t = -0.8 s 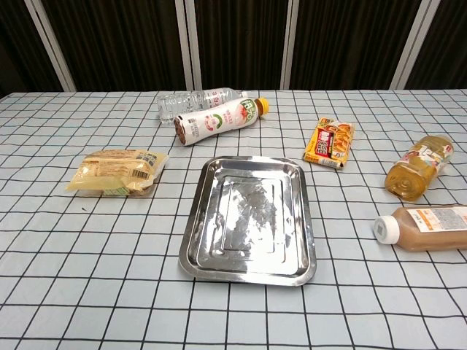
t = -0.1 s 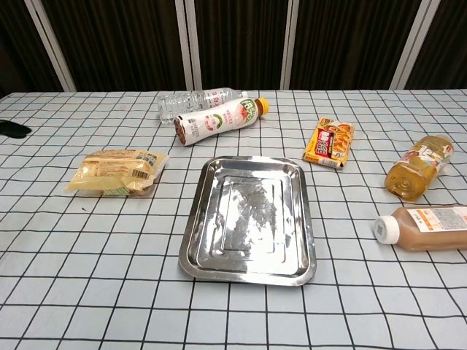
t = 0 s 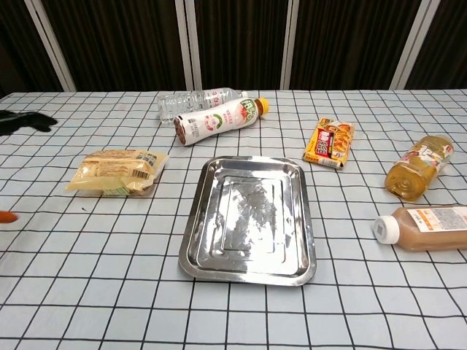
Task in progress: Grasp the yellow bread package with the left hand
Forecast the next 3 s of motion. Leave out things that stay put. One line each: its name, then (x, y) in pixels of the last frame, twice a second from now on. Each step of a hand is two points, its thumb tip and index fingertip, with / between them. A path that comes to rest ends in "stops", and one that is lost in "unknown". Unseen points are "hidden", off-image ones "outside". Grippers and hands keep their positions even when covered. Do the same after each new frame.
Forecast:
yellow bread package: (118, 173) (118, 173) (119, 170) (139, 151) (233, 133) (279, 201) (279, 202)
left robot hand: (18, 217)/(58, 122) (63, 208)/(99, 131) (104, 195)/(133, 137) (136, 170)/(153, 126) (228, 155)/(243, 103) (273, 208)/(300, 154) (244, 189)/(288, 101)

